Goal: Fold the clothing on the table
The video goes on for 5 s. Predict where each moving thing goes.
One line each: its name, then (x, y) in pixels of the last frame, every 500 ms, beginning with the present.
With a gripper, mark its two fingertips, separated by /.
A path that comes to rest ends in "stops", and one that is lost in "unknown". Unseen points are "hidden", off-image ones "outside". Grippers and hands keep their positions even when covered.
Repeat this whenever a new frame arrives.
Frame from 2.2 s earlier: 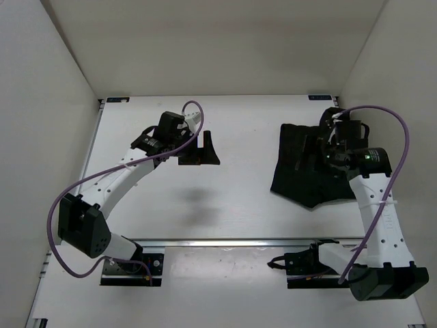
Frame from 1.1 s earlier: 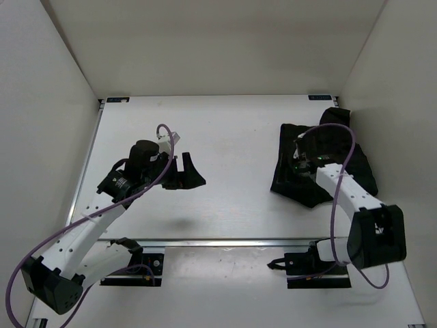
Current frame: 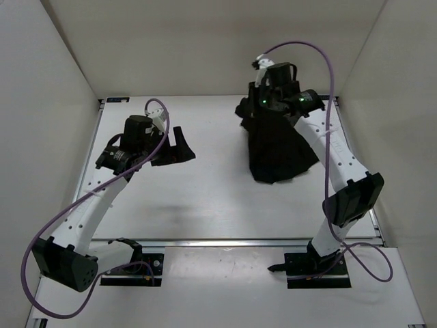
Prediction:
black pleated skirt: (277, 143) (256, 148) (238, 152) (238, 152) (242, 152) (241, 154) (238, 154) (238, 131) (236, 119) (232, 112) (229, 106)
robot's left gripper: (175, 158)/(194, 155) (163, 150)/(183, 146) (189, 133)/(201, 129) (183, 134)/(197, 130) (202, 141)/(202, 141) (197, 151)/(197, 151) (196, 163)/(196, 163) (191, 94)/(191, 94) (162, 68)/(162, 68) (177, 58)/(177, 58) (183, 116)/(183, 116)
robot's right gripper: (246, 111)/(247, 111) (237, 181)/(257, 175) (243, 183)/(259, 187) (228, 181)/(241, 190) (234, 183)/(234, 184) (249, 173)/(258, 181) (251, 195)/(252, 197) (263, 111)/(264, 112) (283, 99)/(284, 99) (275, 69)/(275, 69) (272, 125)/(272, 126)

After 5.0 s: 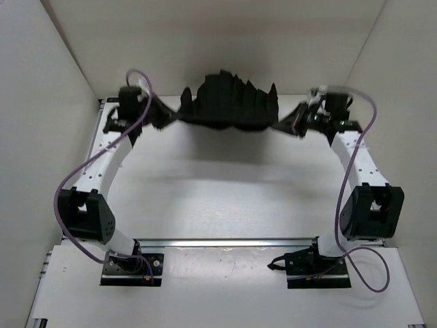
black pleated skirt: (229, 105) (236, 177) (234, 179) (229, 153) (222, 142) (223, 174) (221, 183) (221, 184) (220, 180) (221, 171) (223, 171)
robot's left gripper: (183, 116)/(183, 116) (185, 200)/(185, 200) (180, 217)/(180, 217) (180, 92)/(180, 92) (179, 204)/(179, 204) (178, 223)/(178, 223) (174, 221)/(174, 221) (172, 230)/(180, 223) (173, 221)/(173, 221) (173, 207)/(183, 202) (167, 210)/(180, 204)
robot's right gripper: (272, 126)/(272, 127) (270, 198)/(270, 199) (270, 207)/(270, 208) (280, 98)/(281, 99) (267, 188)/(268, 189) (270, 220)/(271, 221) (273, 220)/(274, 221) (262, 224)/(272, 232) (258, 230)/(260, 231) (265, 205)/(266, 206) (265, 212)/(266, 213)

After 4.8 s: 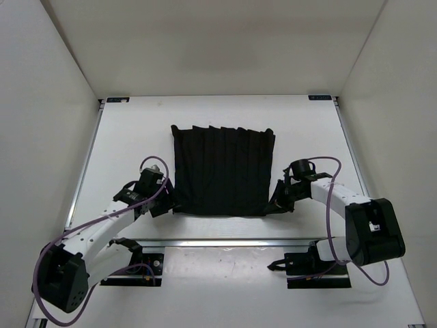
black pleated skirt: (223, 171) (225, 170) (227, 172) (230, 159) (227, 164) (228, 179) (231, 155) (227, 157) (222, 158) (220, 154) (224, 148)
robot's left gripper: (168, 210)/(181, 204) (177, 204)/(177, 204) (178, 206)/(178, 206) (181, 178)/(181, 178) (181, 168)/(181, 168) (181, 219)/(181, 219) (185, 152)/(185, 152) (193, 131)/(193, 131) (181, 155)/(181, 155) (181, 146)/(181, 146) (182, 135)/(182, 135)
robot's right gripper: (264, 211)/(265, 212) (265, 212)/(266, 213) (271, 209)/(272, 210) (271, 185)/(271, 186) (277, 166)/(278, 166) (276, 208)/(276, 209) (277, 152)/(277, 153) (279, 135)/(279, 136) (276, 154)/(277, 155) (260, 126)/(261, 126) (268, 131)/(269, 132)

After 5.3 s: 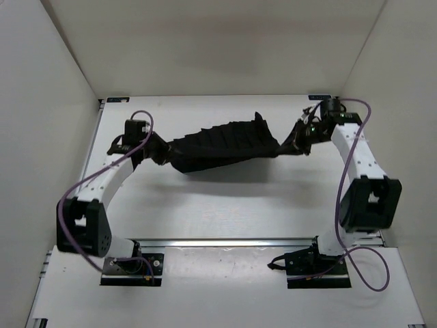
black pleated skirt: (227, 144) (232, 159) (235, 154) (235, 150) (236, 149) (243, 152) (248, 158) (232, 157) (225, 157) stops
robot's left gripper: (182, 154)/(182, 154) (178, 189)/(178, 189) (189, 128)/(194, 121) (174, 134)/(180, 127) (181, 148)/(188, 143) (190, 163)/(190, 163) (210, 174)/(210, 174) (209, 174)/(209, 174) (200, 176)/(205, 173) (184, 171)/(190, 164) (176, 178)/(182, 172)
robot's right gripper: (277, 153)/(278, 154) (275, 192)/(275, 193) (279, 138)/(284, 149) (288, 138)/(299, 153) (269, 173)/(279, 187) (283, 170)/(283, 171) (286, 140)/(287, 141) (216, 157)/(217, 157) (204, 164)/(213, 166) (211, 151)/(230, 154) (231, 156)/(249, 159)

